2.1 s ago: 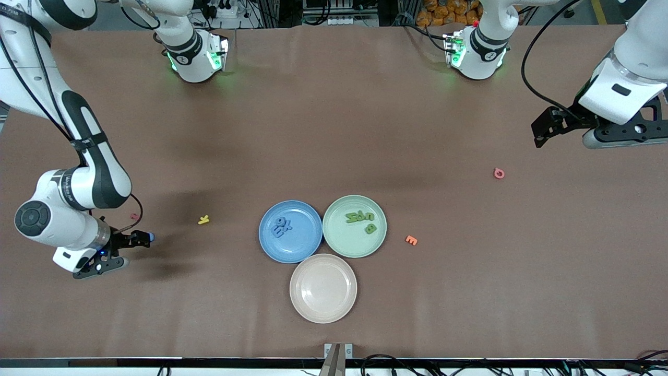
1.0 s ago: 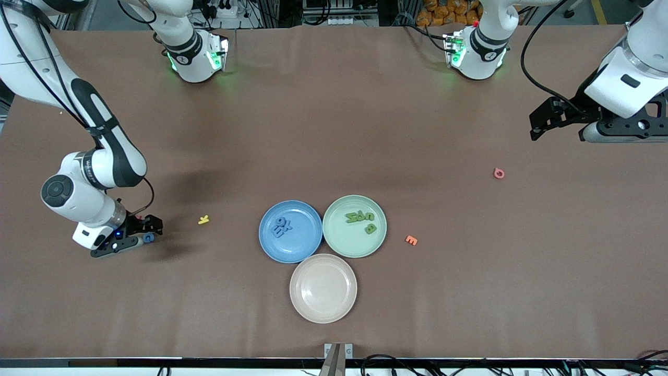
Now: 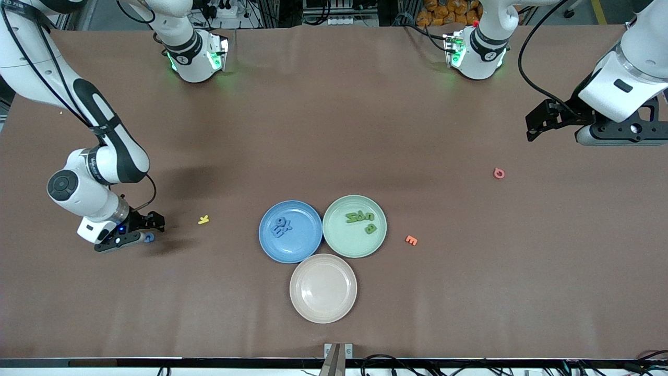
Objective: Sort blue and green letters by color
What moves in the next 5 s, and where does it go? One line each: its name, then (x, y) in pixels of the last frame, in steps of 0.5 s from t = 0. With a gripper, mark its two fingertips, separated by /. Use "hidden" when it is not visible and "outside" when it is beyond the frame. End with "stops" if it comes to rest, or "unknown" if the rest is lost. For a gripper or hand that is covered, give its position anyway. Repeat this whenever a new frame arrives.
small blue letter: (149, 238) (151, 238) (151, 239) (152, 241) (156, 245) (180, 248) (217, 246) (256, 236) (268, 240) (280, 244) (284, 245)
robot's right gripper: (137, 237)/(162, 229) (146, 235)/(156, 232) (147, 236)/(156, 233) (146, 238)/(155, 235) (151, 242)/(161, 239) (176, 245)/(186, 243) (211, 243)/(222, 242) (248, 233)/(258, 232) (270, 226)/(281, 225) (270, 228)/(284, 227) (260, 228)/(290, 227)

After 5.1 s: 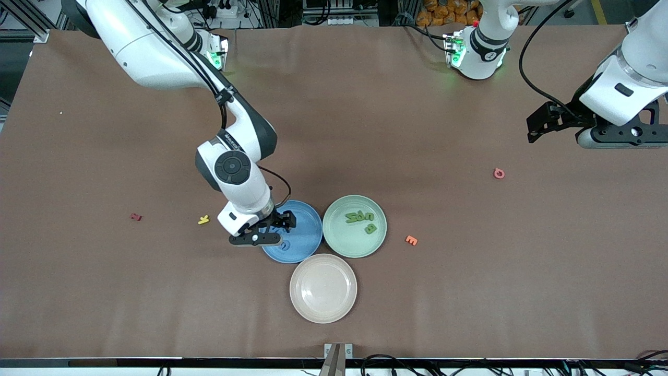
robot's right gripper: (257, 231)/(287, 230) (209, 252)/(240, 249) (153, 262)/(184, 261) (112, 264)/(145, 263) (89, 249)/(126, 248) (62, 197)/(106, 198) (39, 159)/(83, 163) (53, 155)/(95, 159) (33, 155)/(78, 159) (41, 155)/(84, 159) (19, 156)/(62, 158)

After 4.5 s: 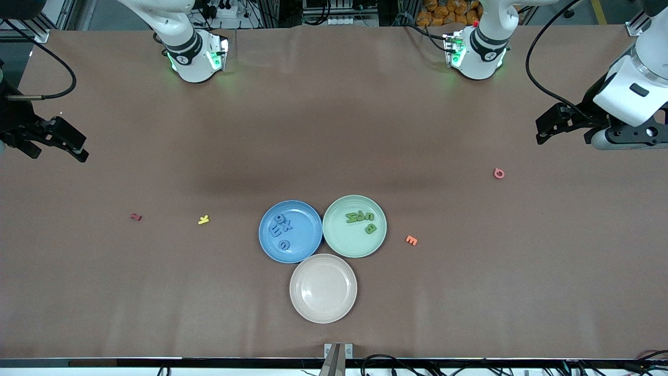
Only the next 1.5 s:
robot's right gripper: (41, 155)/(84, 159) (19, 156)/(62, 158) stops

